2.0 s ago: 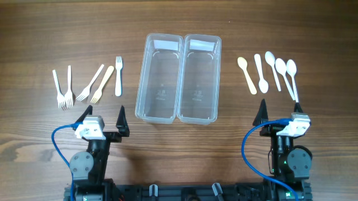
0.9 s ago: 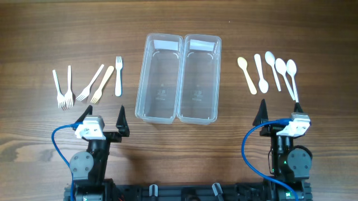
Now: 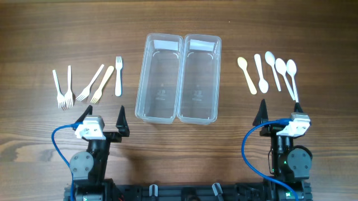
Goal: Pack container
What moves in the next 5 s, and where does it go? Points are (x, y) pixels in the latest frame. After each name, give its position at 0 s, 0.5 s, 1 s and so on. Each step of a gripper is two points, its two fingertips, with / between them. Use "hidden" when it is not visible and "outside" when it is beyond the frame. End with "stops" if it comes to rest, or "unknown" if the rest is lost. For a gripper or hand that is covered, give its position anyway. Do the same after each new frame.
robot's right gripper: (264, 101)/(294, 103) (264, 101)/(294, 103) (262, 101)/(292, 102) (272, 84)/(307, 85) (261, 49)/(293, 50) (253, 61)/(265, 58) (244, 66)/(255, 63) (239, 74)/(251, 71) stops

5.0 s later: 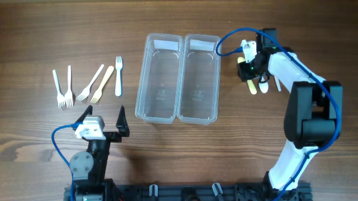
yellow plastic spoon: (247, 75) (246, 76) (246, 56) (222, 57) (203, 66) (200, 72) (197, 78) stops
robot's right gripper: (239, 74)/(248, 72) (244, 73)/(245, 73) (256, 45)/(257, 45) (212, 52)/(213, 52) (203, 60)/(203, 60) (198, 52)/(216, 50) (259, 54)/(283, 50) (249, 69)/(269, 66) (246, 81)/(264, 79) (256, 80)/(257, 80) (256, 74)/(257, 74)

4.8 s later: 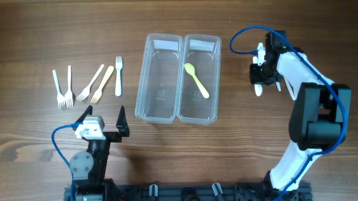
white wide-handled spoon: (257, 77) (254, 77) (254, 77) (254, 77) (254, 77) (254, 77) (256, 67) (236, 65) (210, 72) (204, 85) (205, 85)
robot's right gripper: (255, 80)/(256, 80) (264, 55)/(264, 55) (254, 58)/(266, 60) (247, 71)/(255, 74) (248, 73)/(257, 76) (252, 75)/(255, 77) (251, 72)/(252, 72) (242, 49)/(244, 49) (208, 68)/(210, 68) (202, 67)/(220, 66) (269, 67)/(289, 68)

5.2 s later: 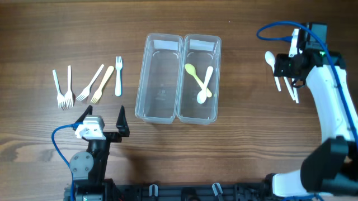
white plastic spoon: (273, 69) (273, 69) (271, 70) (263, 67) (251, 55) (218, 55) (197, 65) (187, 95) stops
robot's right gripper: (278, 67)/(297, 69) (269, 72)/(284, 73) (269, 75)/(271, 75) (261, 75)/(262, 75) (252, 57)/(252, 57) (212, 62)/(212, 62) (201, 65)/(202, 64) (192, 65)/(215, 61) (248, 65)/(271, 66) (276, 63)/(292, 63) (276, 73)/(290, 73)

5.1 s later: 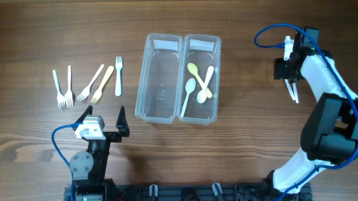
white plastic spoon: (285, 77) (285, 77) (285, 77) (285, 77) (285, 77) (281, 77) (270, 74) (250, 67) (224, 63) (212, 73) (200, 83)
robot's right gripper: (276, 72)/(290, 72) (275, 71)/(288, 71) (275, 76)/(288, 76) (275, 77)/(287, 78) (275, 77)/(287, 77) (274, 78)/(285, 78) (268, 76)/(268, 76) (256, 58)/(256, 58) (219, 62)/(219, 62) (203, 67)/(203, 67) (190, 67)/(204, 64)

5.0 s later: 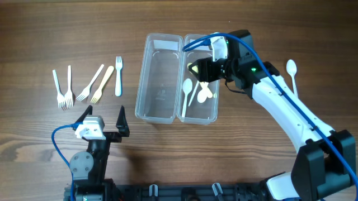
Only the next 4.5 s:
white plastic spoon: (293, 79) (293, 79) (293, 79) (293, 79) (291, 78) (289, 71) (278, 58) (242, 55) (211, 66) (201, 83)
robot's right gripper: (190, 67)/(204, 64) (261, 54)/(276, 56) (305, 63)/(322, 67) (293, 75)/(308, 78) (289, 80)/(293, 80) (284, 77)/(284, 77) (285, 53)/(285, 53) (234, 57)/(235, 57) (205, 64)/(208, 63) (206, 55)/(228, 54)

